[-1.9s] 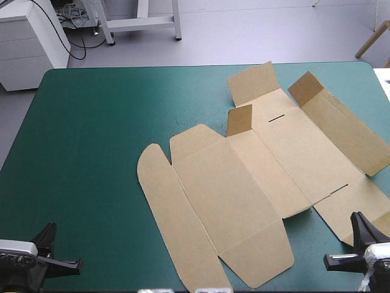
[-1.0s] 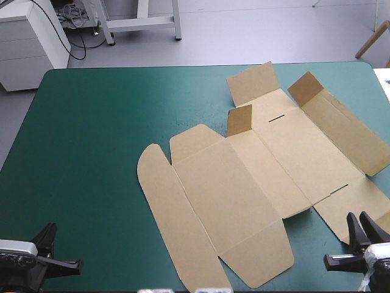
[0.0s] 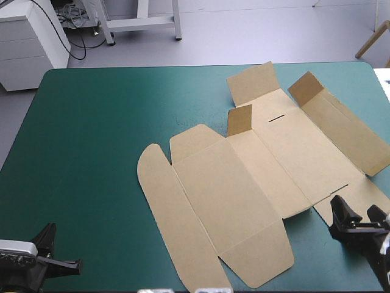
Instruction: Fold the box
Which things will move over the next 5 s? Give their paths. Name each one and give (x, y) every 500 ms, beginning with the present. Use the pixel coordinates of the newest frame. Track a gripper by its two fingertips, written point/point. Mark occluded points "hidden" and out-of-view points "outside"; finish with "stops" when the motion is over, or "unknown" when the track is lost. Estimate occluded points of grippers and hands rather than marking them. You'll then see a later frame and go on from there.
brown cardboard box: (268, 176) (268, 176) (265, 177) (249, 181) (233, 186) (216, 188) (202, 193) (202, 194) (202, 186) stops
right gripper: (336, 196)/(372, 206) (326, 203)/(348, 216) (315, 206)/(325, 219) (299, 186)/(307, 196) (283, 167)/(289, 173) (263, 149)/(267, 151) (226, 141)/(228, 141) (210, 139)/(211, 135) (205, 136)/(207, 129) (201, 136)/(204, 121) (204, 113)/(203, 100)

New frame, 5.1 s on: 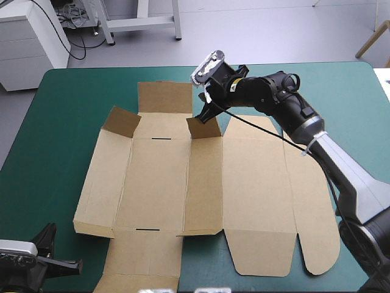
left gripper: (50, 223)/(54, 224) (39, 223)/(65, 225) (24, 209)/(57, 211) (45, 197)/(64, 199) (66, 186)/(72, 187) (87, 179)/(80, 182) (99, 189)/(91, 195) (101, 192)/(98, 194) (106, 190)/(103, 191) (110, 186)/(104, 187) (116, 146)/(111, 149)
right gripper: (205, 108)/(203, 95) (234, 103)/(242, 93) (283, 153)/(291, 149) (299, 175)/(305, 172) (313, 196)/(319, 194) (325, 213)/(330, 212) stops

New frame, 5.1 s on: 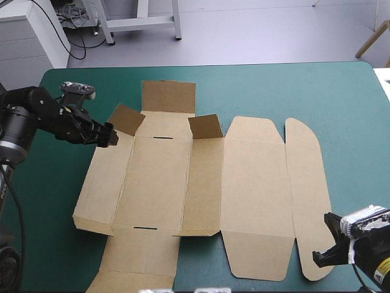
brown cardboard box: (202, 187) (202, 187) (202, 187) (202, 187) (202, 187) (202, 187) (207, 188) (200, 191) (197, 192) (202, 193) (210, 200)
left gripper: (117, 142)/(112, 144) (91, 142)/(88, 145) (66, 143)/(64, 146) (80, 155)/(73, 159) (104, 170)/(89, 176) (127, 185)/(106, 192) (118, 188)/(114, 189) (119, 169)/(117, 170) (136, 136)/(134, 134) (156, 126)/(155, 123) (177, 129)/(176, 125)

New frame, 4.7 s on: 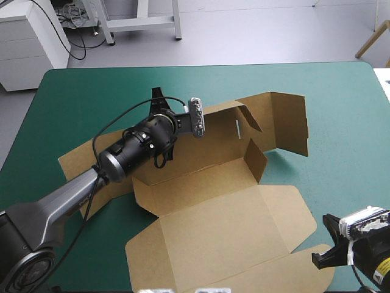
brown cardboard box: (206, 196) (213, 204) (216, 207) (216, 207) (216, 207) (216, 207) (215, 207) (213, 208) (212, 208) stops
left gripper: (168, 126)/(167, 122) (184, 131)/(184, 127) (191, 137)/(191, 133) stops
right gripper: (324, 215)/(328, 214) (324, 215)/(328, 214) (323, 216)/(329, 214) (305, 219)/(343, 206) (314, 157)/(346, 149) (315, 135)/(339, 130) (312, 136)/(326, 132) (309, 138)/(313, 133) (296, 156)/(299, 152) (282, 177)/(284, 174) (267, 178)/(279, 174)

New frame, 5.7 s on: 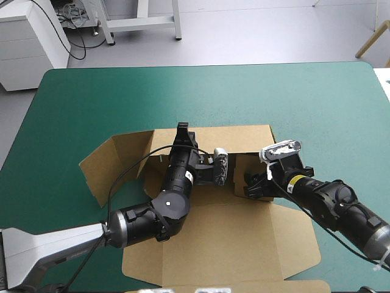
brown cardboard box: (208, 208) (204, 209) (202, 209) (209, 200) (211, 182) (211, 183) (211, 184) (209, 182) (205, 178) (210, 197) (211, 204)
left gripper: (190, 139)/(190, 134) (189, 141)/(189, 131) (187, 146)/(187, 129) (184, 158)/(185, 131) (179, 154)/(187, 134) (129, 152)/(135, 132) (79, 151)/(83, 131) (58, 151)/(60, 131) (56, 153)/(57, 133) stops
right gripper: (245, 175)/(272, 170) (253, 174)/(268, 171) (259, 171)/(265, 170) (259, 155)/(263, 154) (257, 127)/(262, 125) (258, 128)/(263, 126) (258, 128)/(263, 127) (261, 126)/(266, 125) (265, 121)/(271, 120) (268, 145)/(273, 145) (264, 158)/(270, 157)

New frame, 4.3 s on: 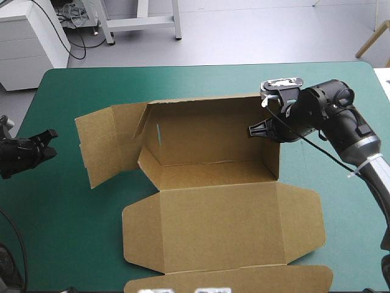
brown cardboard box: (210, 192) (210, 205) (213, 203) (215, 201) (215, 200) (215, 200) (215, 200) (215, 200) (213, 182) (213, 168) (214, 167)
right gripper: (268, 134)/(274, 134) (267, 161)/(272, 161) (260, 152)/(266, 152) (251, 141)/(266, 139) (250, 125)/(273, 122) (254, 117)/(278, 112) (251, 137)/(275, 130) (246, 150)/(272, 145) (259, 129)/(274, 126) (276, 107)/(282, 105) (285, 101)/(291, 100)

